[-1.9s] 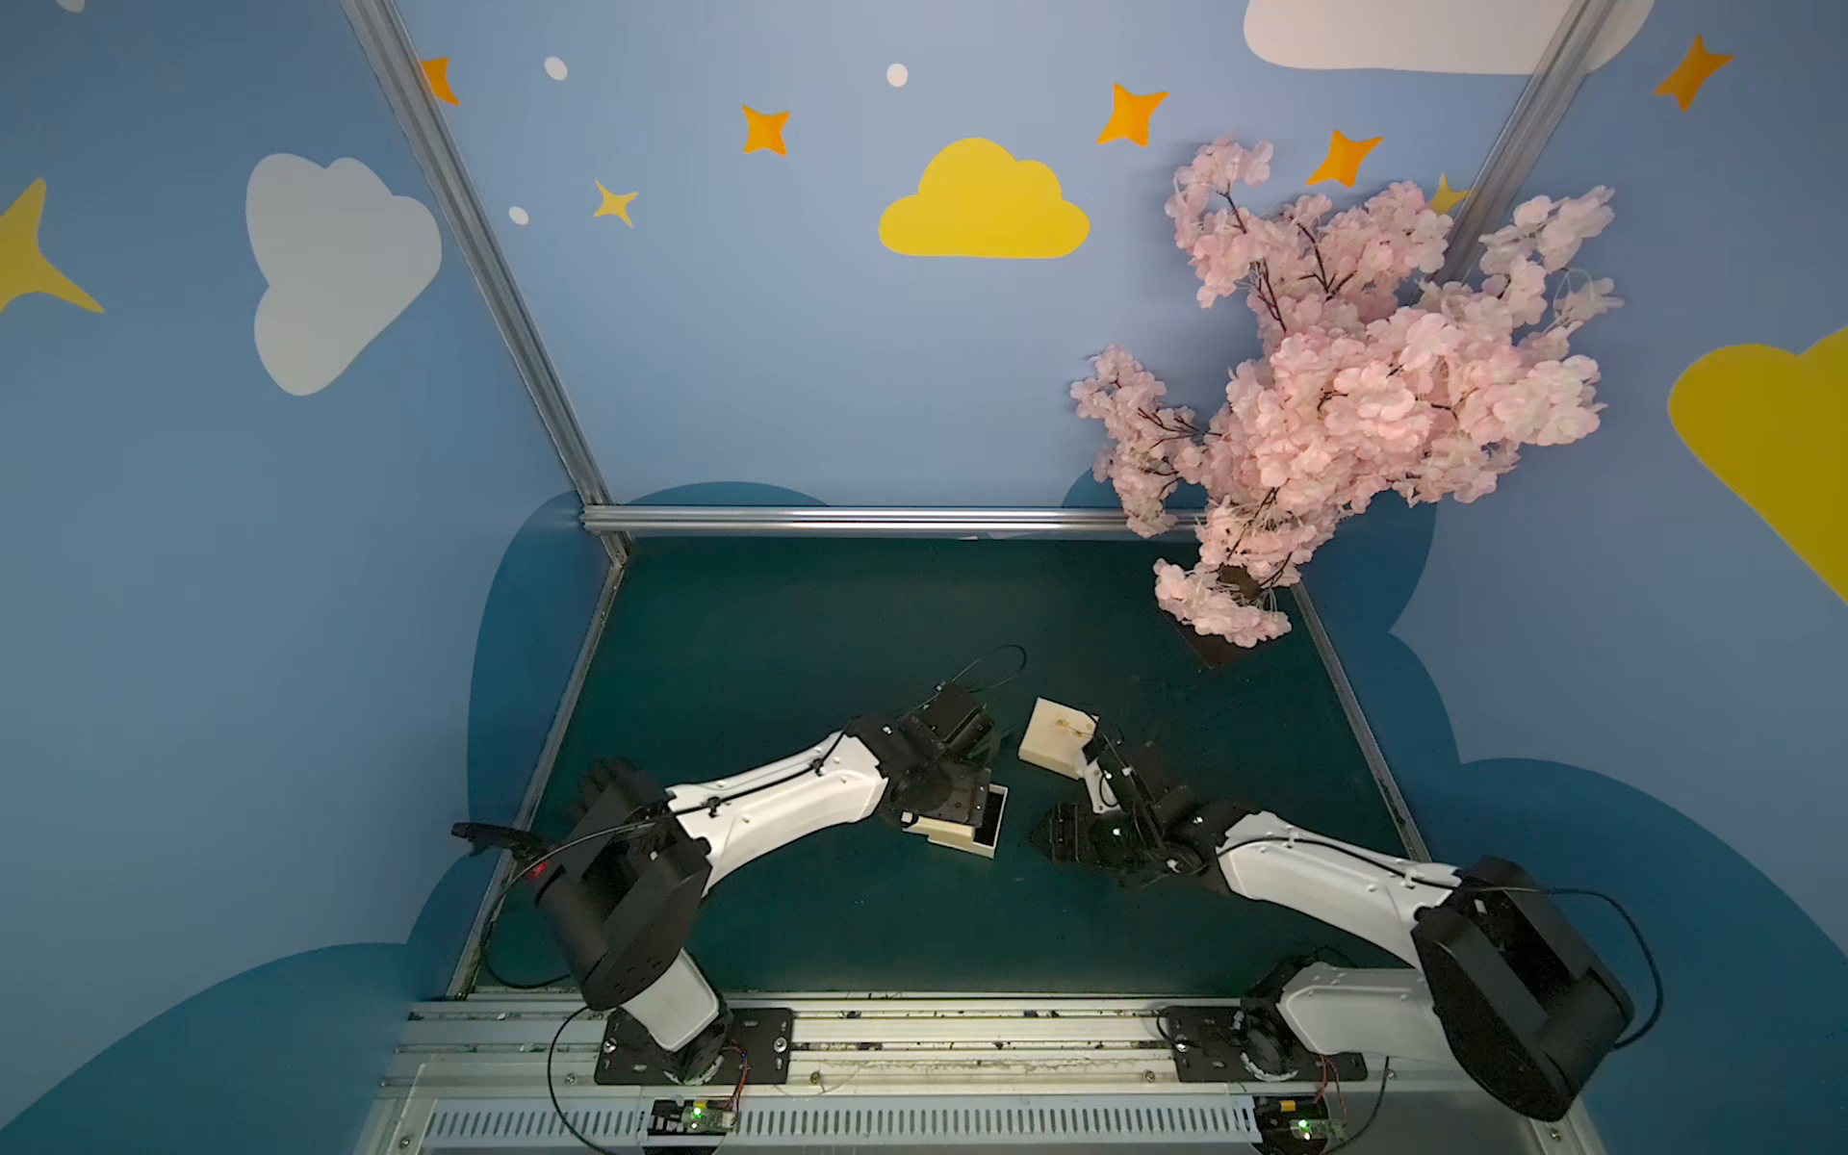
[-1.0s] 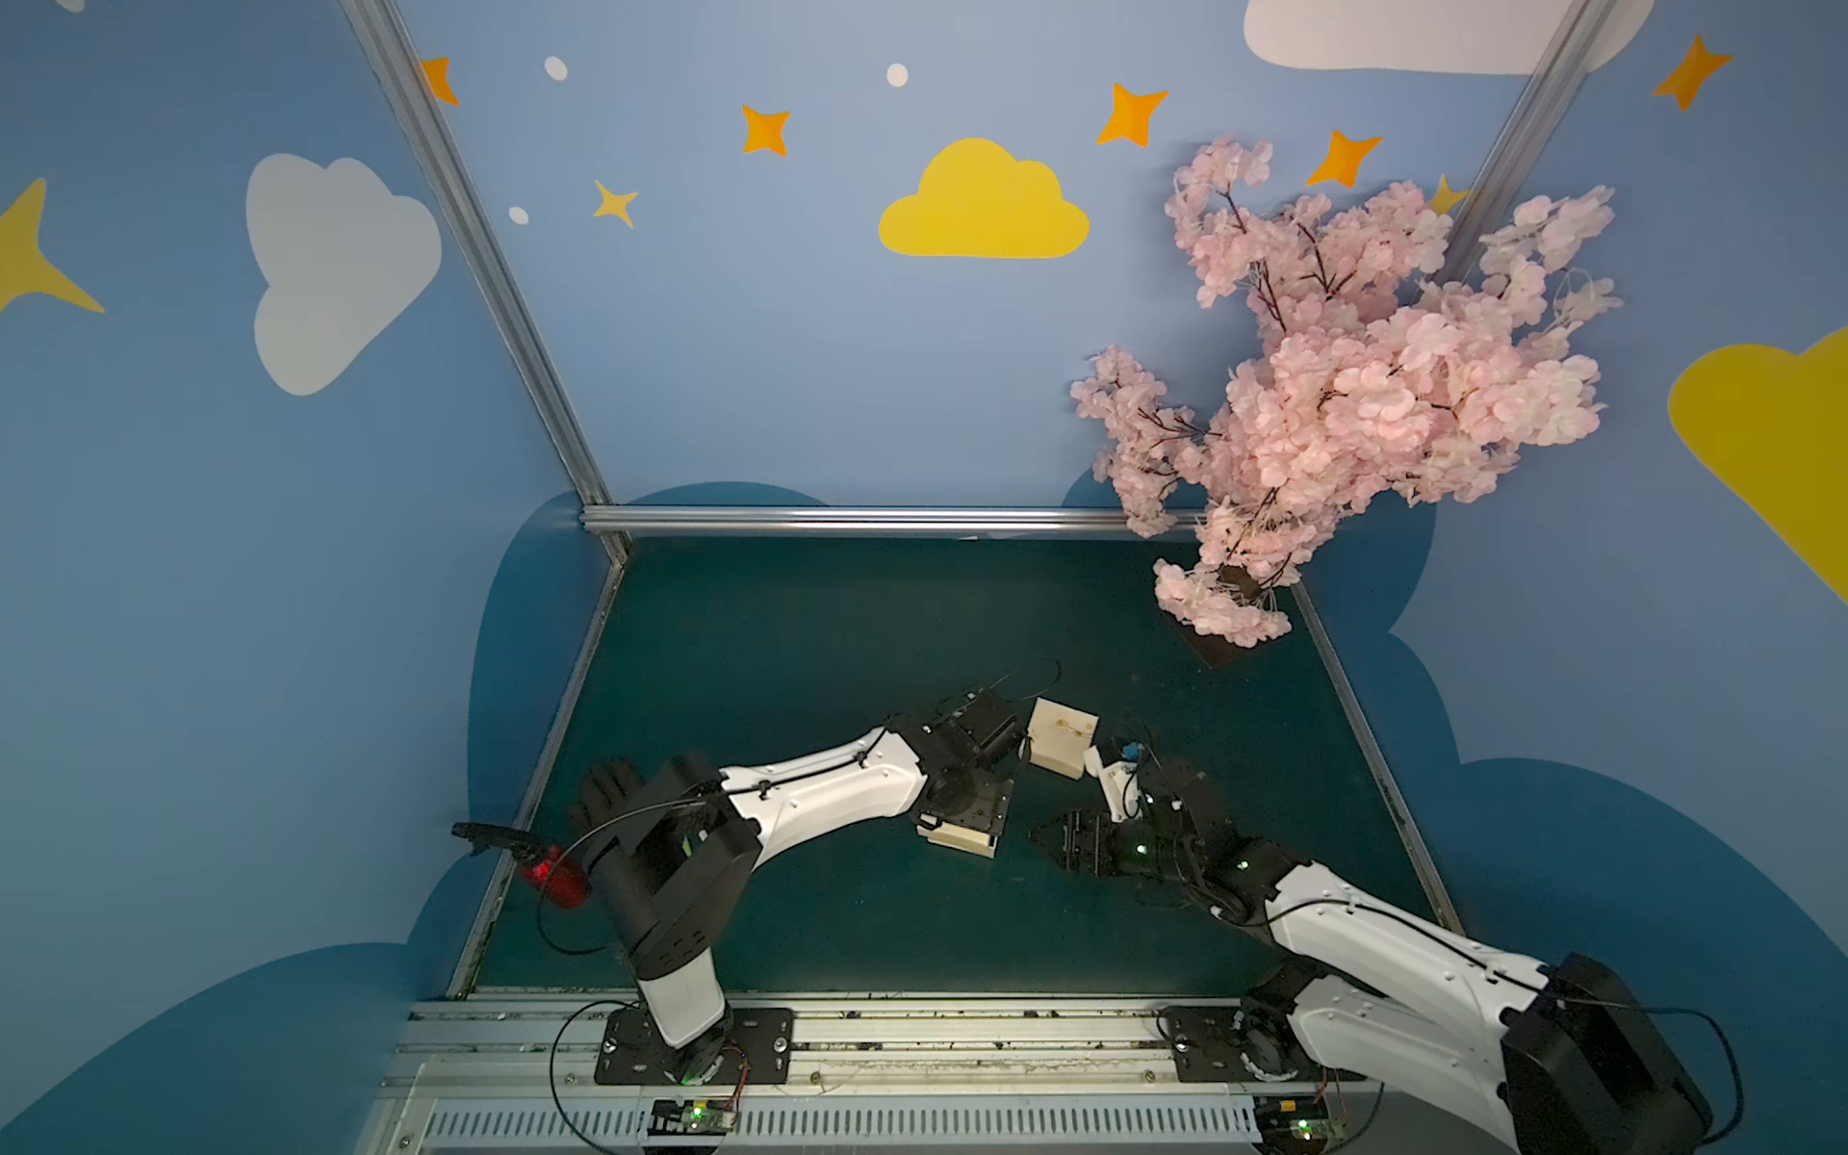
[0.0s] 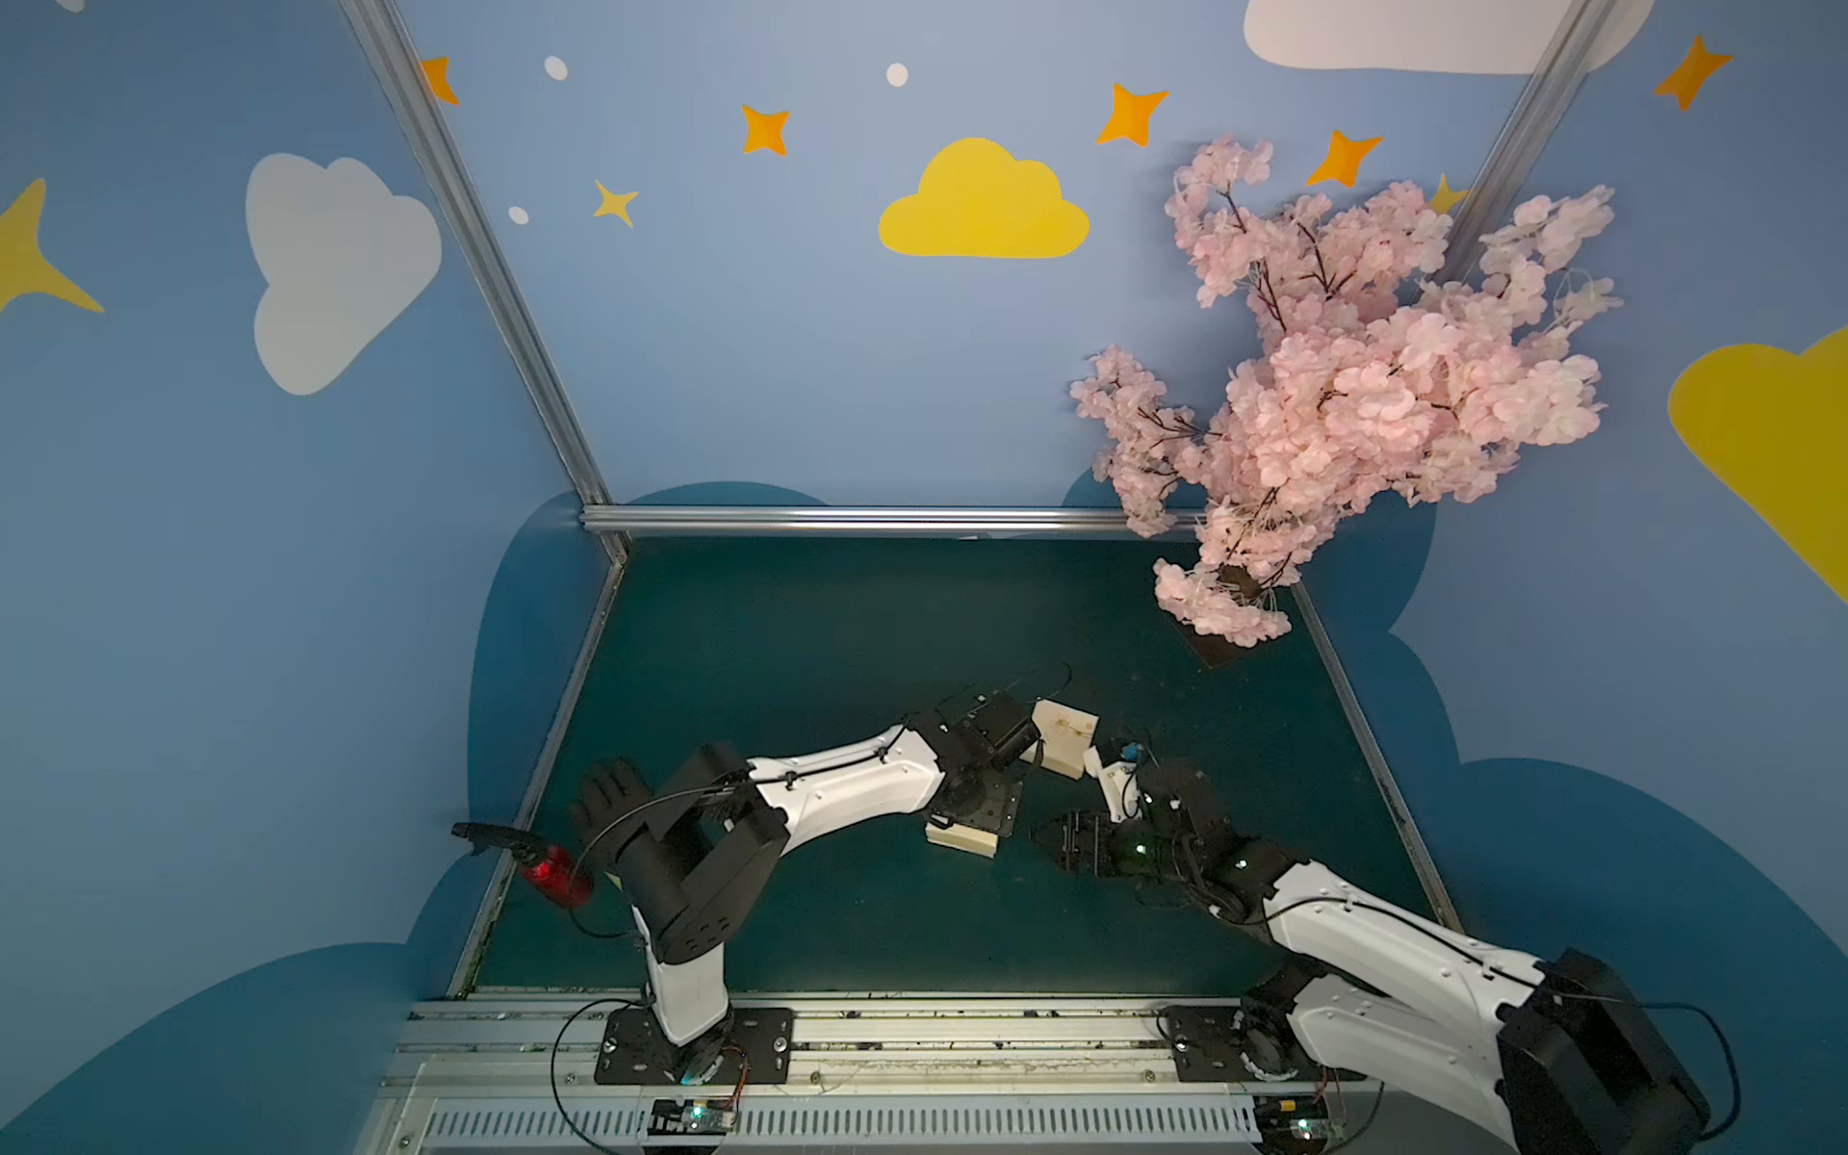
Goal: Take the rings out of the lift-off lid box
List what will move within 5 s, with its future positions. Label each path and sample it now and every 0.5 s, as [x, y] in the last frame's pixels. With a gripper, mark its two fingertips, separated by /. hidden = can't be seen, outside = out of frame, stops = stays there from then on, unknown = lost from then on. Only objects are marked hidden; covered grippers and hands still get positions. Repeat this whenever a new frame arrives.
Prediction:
left gripper: [938, 823]/[1005, 826] [938, 823]/[1005, 826] [938, 820]/[999, 826] [958, 801]/[975, 799] [950, 799]/[952, 787] [947, 798]/[944, 783] [957, 795]/[955, 783] stops
right gripper: [1039, 849]/[1042, 832] [1039, 849]/[1042, 832] [1039, 849]/[1042, 832] [1018, 844]/[1021, 829] [990, 828]/[992, 817] [973, 815]/[973, 807] stops

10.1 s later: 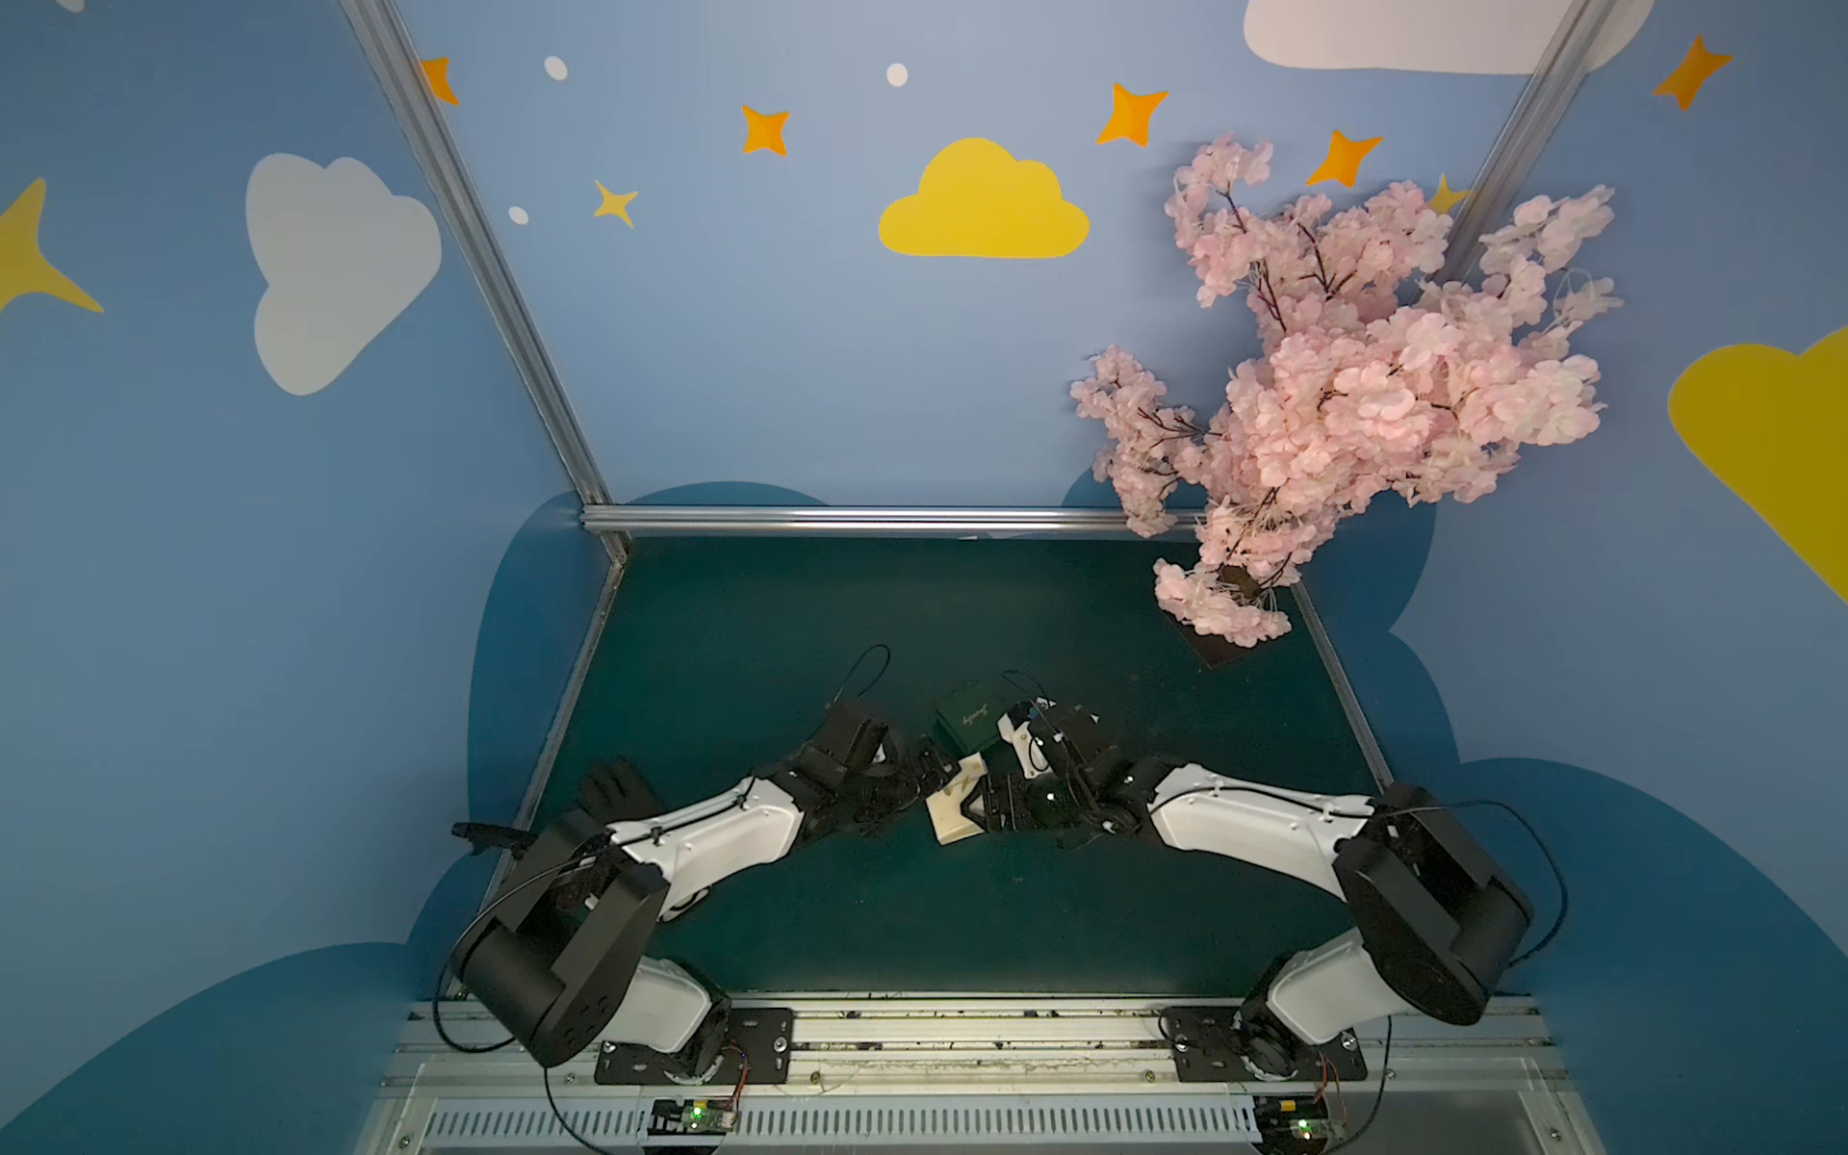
left gripper: [956, 774]/[953, 762] [881, 783]/[872, 765] [860, 785]/[852, 768] [855, 788]/[846, 771] [858, 791]/[849, 774] [858, 791]/[849, 774] [863, 795]/[854, 779] [869, 799]/[861, 784] stops
right gripper: [962, 811]/[962, 803] [947, 820]/[941, 797] [933, 832]/[979, 817] stops

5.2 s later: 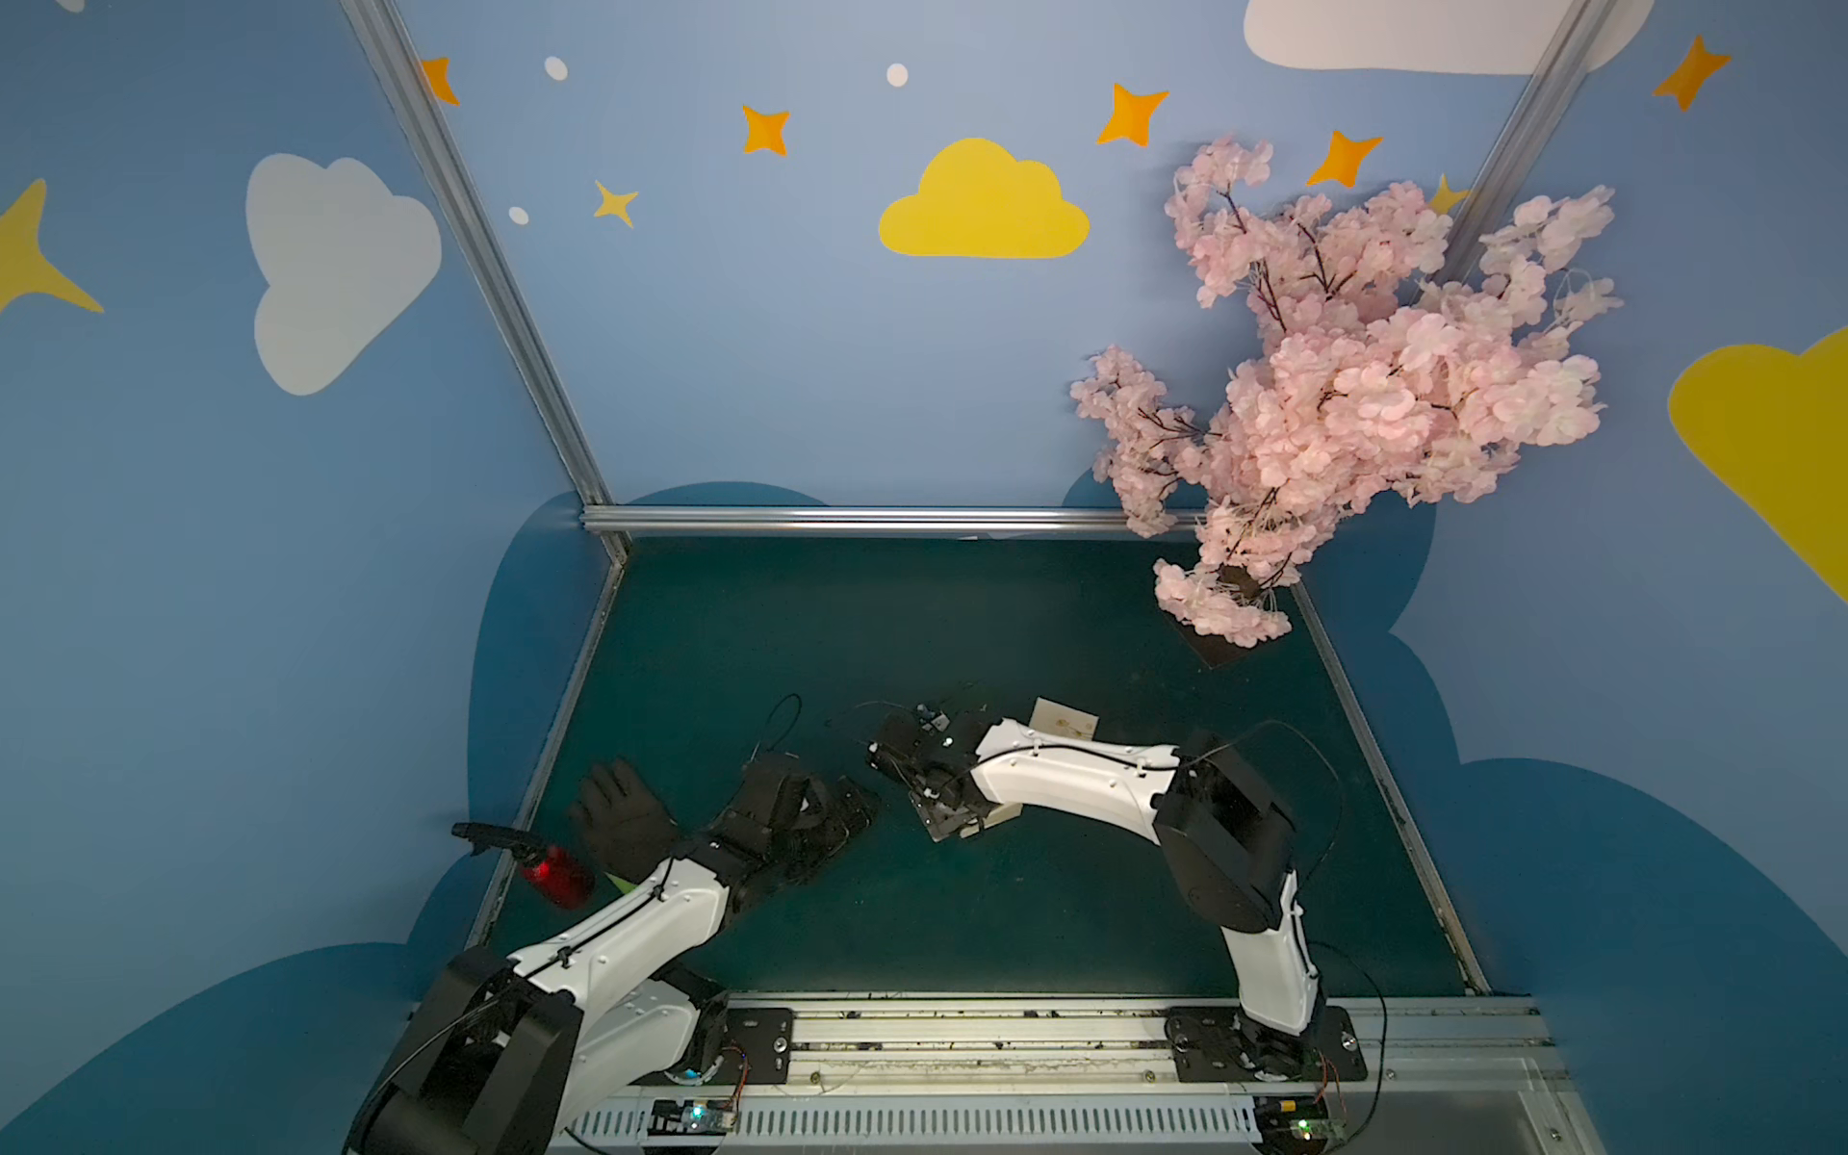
left gripper: [878, 800]/[869, 785] [881, 797]/[872, 783] [898, 791]/[892, 777] [923, 791]/[916, 777] [944, 791]/[938, 777] stops
right gripper: [938, 832]/[979, 817] [941, 832]/[985, 817] [956, 829]/[1005, 817] [958, 825]/[1009, 818] [956, 823]/[1011, 820] [958, 823]/[1013, 820] stops

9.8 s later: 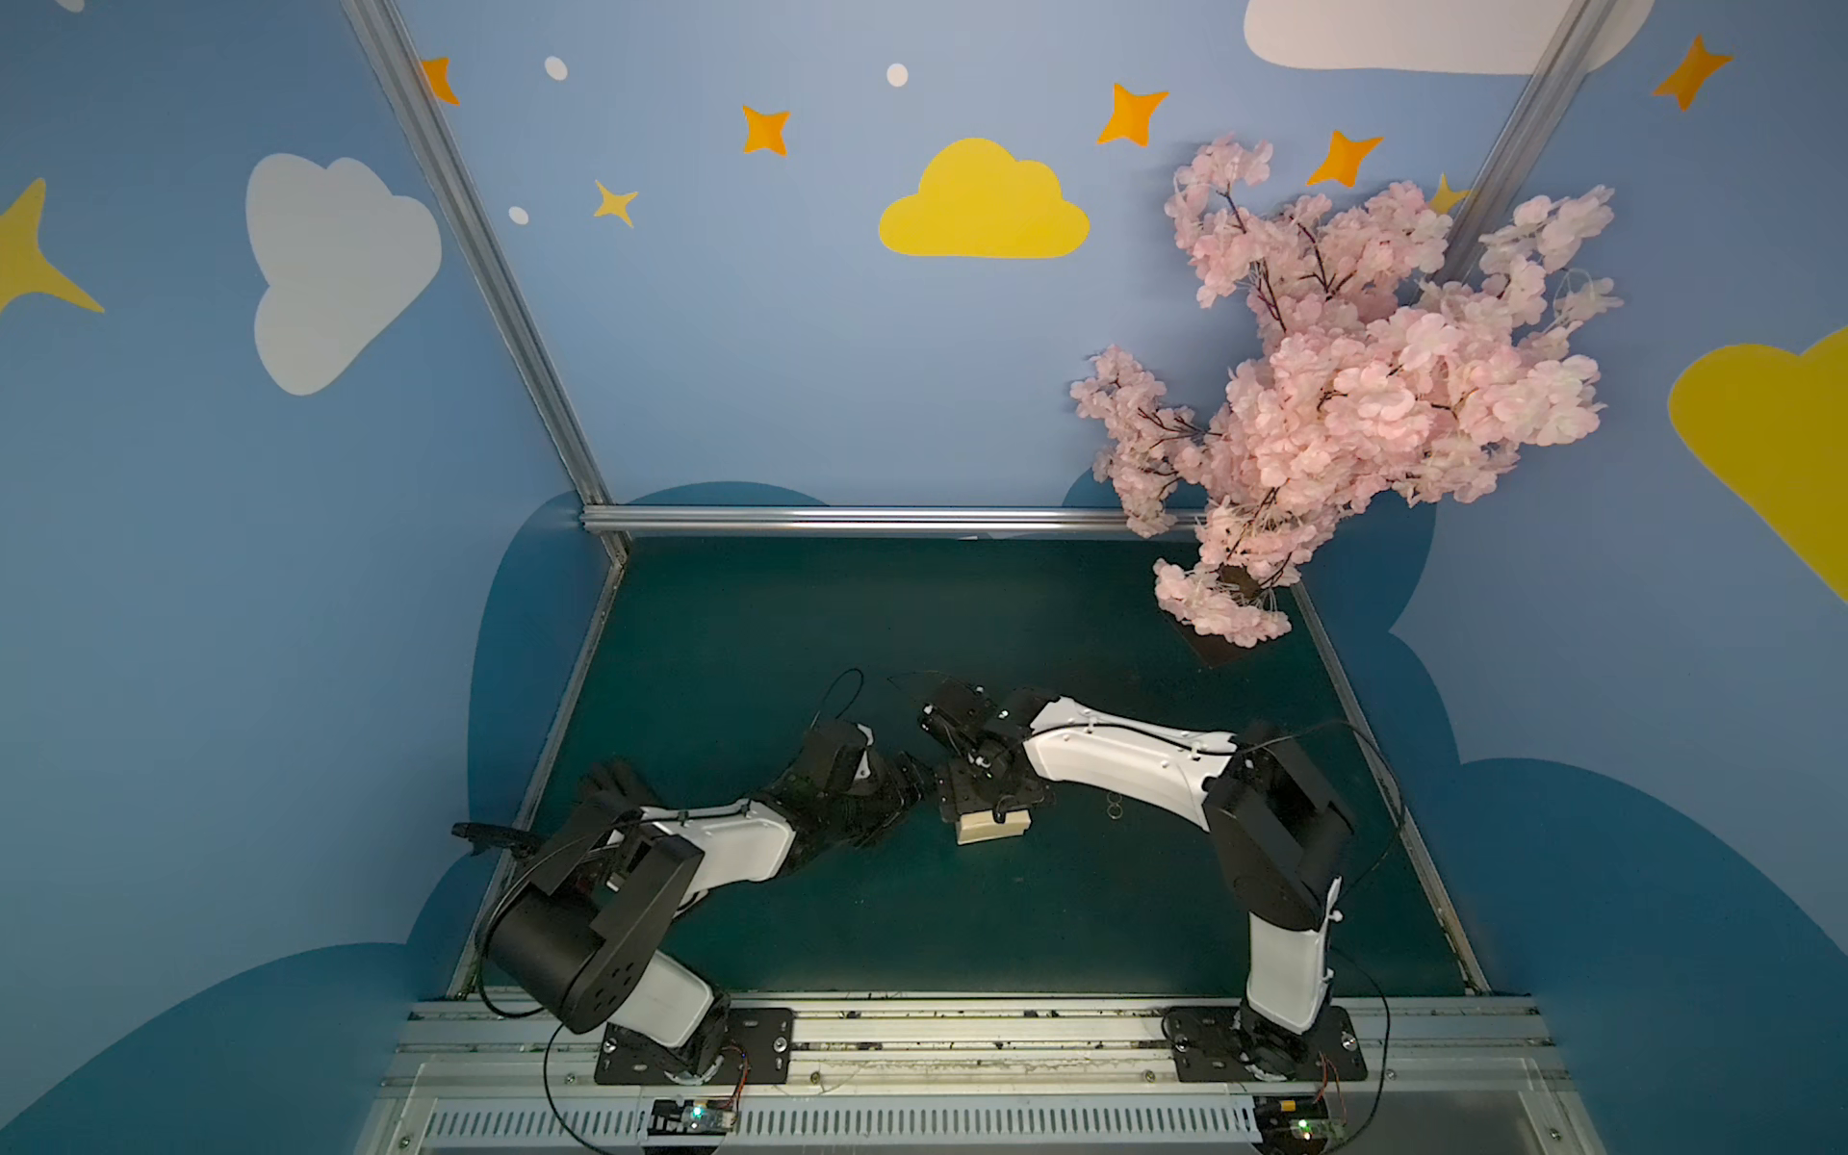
right gripper: [953, 820]/[999, 817] [956, 820]/[1005, 820] [950, 820]/[1005, 820] [959, 812]/[995, 808] [967, 805]/[986, 797] [976, 797]/[976, 785] stops

